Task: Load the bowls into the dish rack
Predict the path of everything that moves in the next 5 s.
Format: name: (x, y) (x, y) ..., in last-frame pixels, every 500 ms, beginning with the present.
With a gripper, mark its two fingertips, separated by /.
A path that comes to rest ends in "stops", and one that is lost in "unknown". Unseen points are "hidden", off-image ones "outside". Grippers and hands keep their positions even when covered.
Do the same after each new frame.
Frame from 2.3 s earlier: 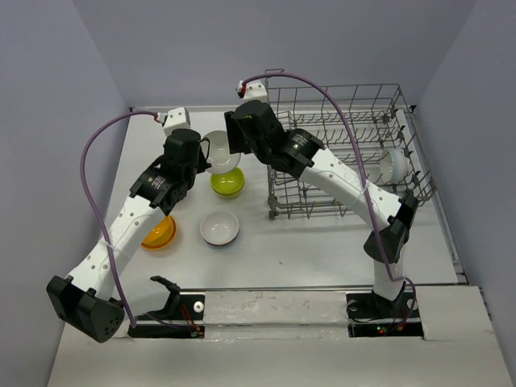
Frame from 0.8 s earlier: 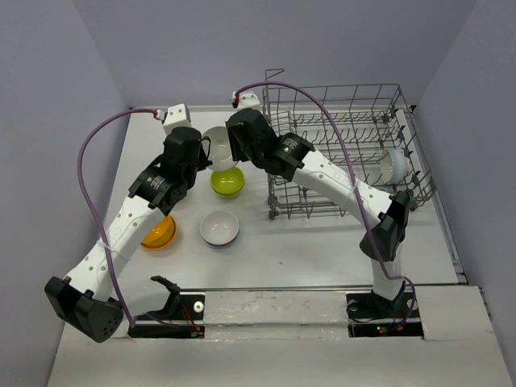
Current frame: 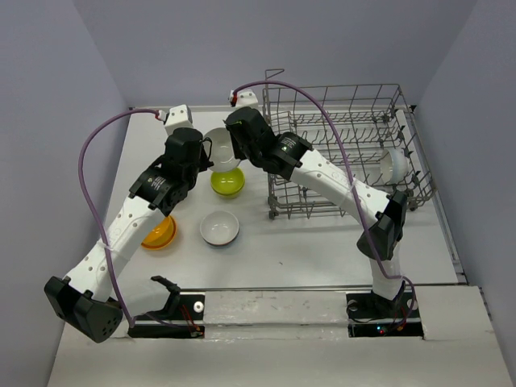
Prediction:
white bowl: (222, 150) (223, 150) (266, 129) (325, 111) (390, 121) (391, 133) (383, 146) (385, 153) (387, 157) stops
robot's left gripper: (201, 151)/(201, 151) (202, 151)/(202, 151) (196, 137)/(217, 131) (188, 134)/(212, 129) (209, 158)/(234, 158) (219, 160)/(245, 162) (214, 168)/(241, 169) (215, 168)/(242, 170) stops
robot's right gripper: (237, 142)/(242, 141) (241, 141)/(242, 141) (251, 141)/(252, 141) (379, 98)/(380, 98) (403, 112)/(404, 112) (402, 120)/(403, 120) (389, 128)/(390, 127) (391, 135)/(391, 134) (394, 136)/(394, 136) (391, 139)/(391, 138) (394, 142)/(395, 141)

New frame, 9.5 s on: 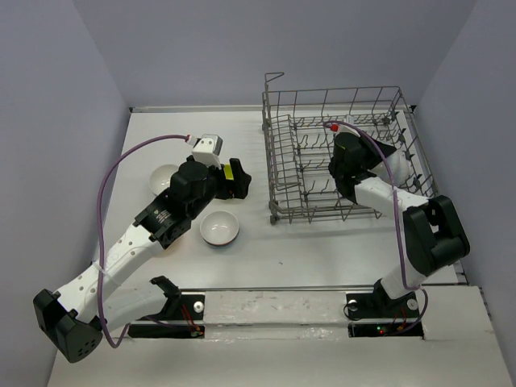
white bowl: (385, 164) (385, 164) (384, 165) (383, 165) (382, 165) (380, 165) (379, 165) (375, 167) (373, 168) stops
robot's right gripper: (395, 148)/(396, 148) (395, 148)/(396, 148) (394, 148)/(395, 148) (393, 148)/(393, 147) (390, 149)/(391, 147) (389, 150)/(392, 147) (387, 151)/(391, 147) (383, 154)/(387, 149) (380, 157)/(386, 151) (376, 158)/(384, 151) (373, 159)/(381, 152)

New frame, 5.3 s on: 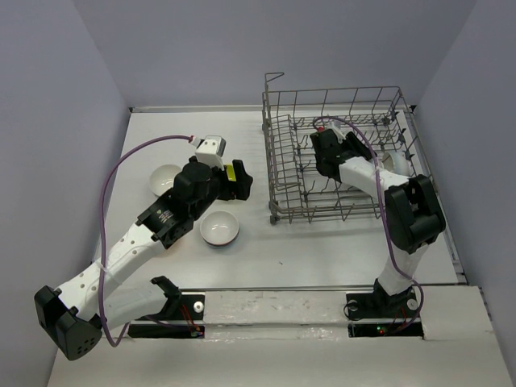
white bowl: (168, 181) (168, 181) (168, 181) (168, 181) (168, 181) (168, 181) (168, 181) (168, 180) (169, 179) (172, 172) (179, 154)
robot's left gripper: (224, 174)/(251, 178) (224, 174)/(251, 178) (216, 170)/(243, 172) (162, 172)/(189, 163) (135, 187)/(157, 173) (140, 192)/(155, 182) (147, 191)/(154, 186) (149, 190)/(153, 188) (152, 188)/(153, 188) (151, 186)/(151, 186) (153, 162)/(153, 162)
robot's right gripper: (366, 160)/(376, 153) (358, 162)/(369, 155) (356, 121)/(375, 119) (311, 125)/(328, 125) (310, 142)/(328, 142) (313, 149)/(331, 148) (312, 149)/(331, 148) (312, 151)/(330, 150) (312, 152)/(331, 151) (312, 152)/(331, 151) (291, 144)/(308, 142)

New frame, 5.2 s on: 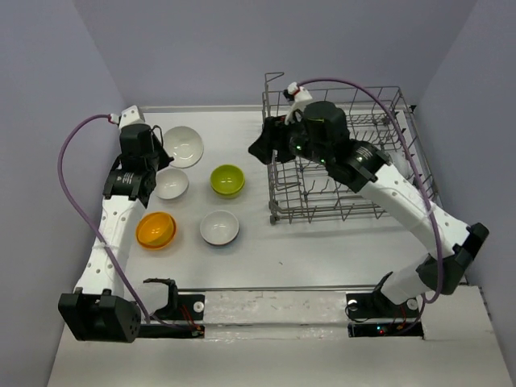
white bowl: (182, 147) (195, 154) (205, 157) (208, 158) (210, 159) (210, 160) (211, 160) stops
robot's left gripper: (162, 152)/(162, 152) (174, 157)/(174, 157) (186, 159)/(186, 159) (189, 159)/(189, 159) (188, 161)/(188, 161) stops
robot's right gripper: (251, 146)/(268, 141) (222, 149)/(241, 143) (221, 149)/(239, 143) (223, 149)/(237, 145) (226, 148)/(235, 145) (224, 153)/(233, 150) (225, 153)/(232, 151) (226, 152)/(233, 150) (229, 152)/(236, 149) (229, 152)/(236, 150) (227, 155)/(234, 153)

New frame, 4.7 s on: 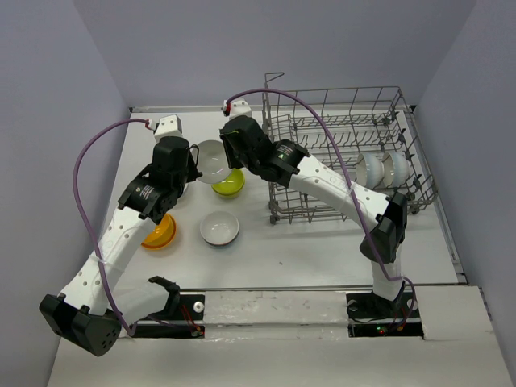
robot's left gripper: (191, 163)/(191, 163) (191, 163)/(191, 163) (191, 163)/(191, 163) (192, 164)/(192, 164) (192, 164)/(192, 164) (193, 164)/(193, 164) (194, 164)/(194, 164) (194, 164)/(194, 164) (194, 164)/(194, 164) (193, 164)/(193, 164) (183, 162)/(205, 157)

